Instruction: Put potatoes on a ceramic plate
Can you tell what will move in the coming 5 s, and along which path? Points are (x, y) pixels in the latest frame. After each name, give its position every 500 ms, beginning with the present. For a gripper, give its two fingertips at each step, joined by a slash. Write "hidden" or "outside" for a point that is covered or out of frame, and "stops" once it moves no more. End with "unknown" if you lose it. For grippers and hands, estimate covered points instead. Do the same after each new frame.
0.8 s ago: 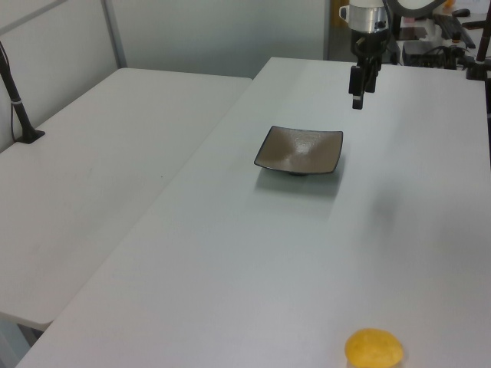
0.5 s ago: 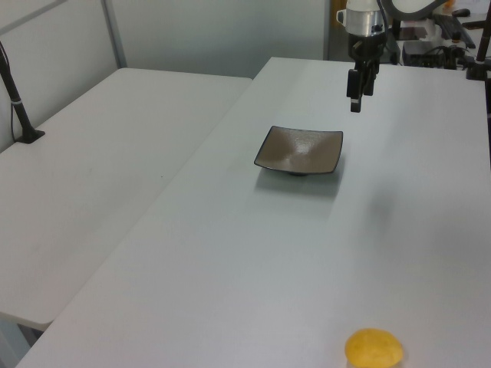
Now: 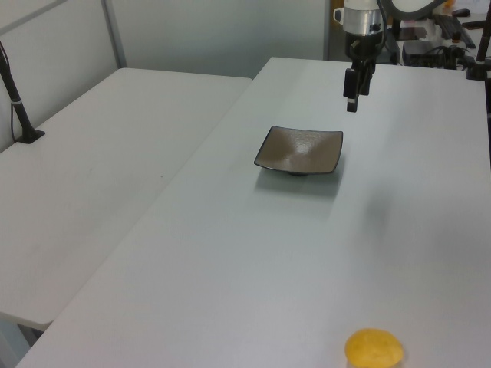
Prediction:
yellow potato: (374, 350) (374, 350) (374, 350) (374, 350) (374, 350) (374, 350) (372, 350) (366, 338) (347, 274) (314, 193) (306, 168)
gripper: (364, 96)/(353, 112) (352, 118)/(336, 132) (365, 159)/(344, 171) (374, 233)/(362, 253) (378, 287)/(376, 314) (379, 325)/(384, 360) (374, 341)/(378, 366) (369, 334)/(373, 358) (352, 269)/(353, 289) (318, 184)/(314, 197) (315, 152)/(309, 164)

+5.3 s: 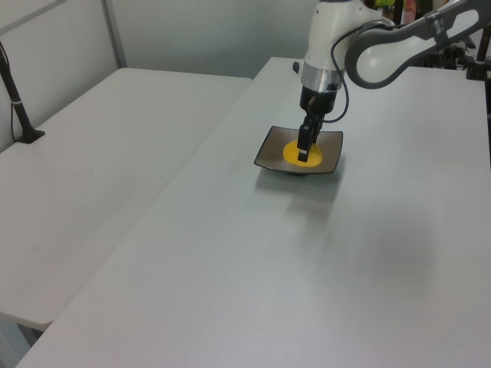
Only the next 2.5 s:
gripper: (310, 149)/(303, 161) (305, 141)/(294, 157) (322, 135)/(310, 151) (348, 135)/(336, 151) (375, 108)/(364, 124) (383, 102)/(371, 116)

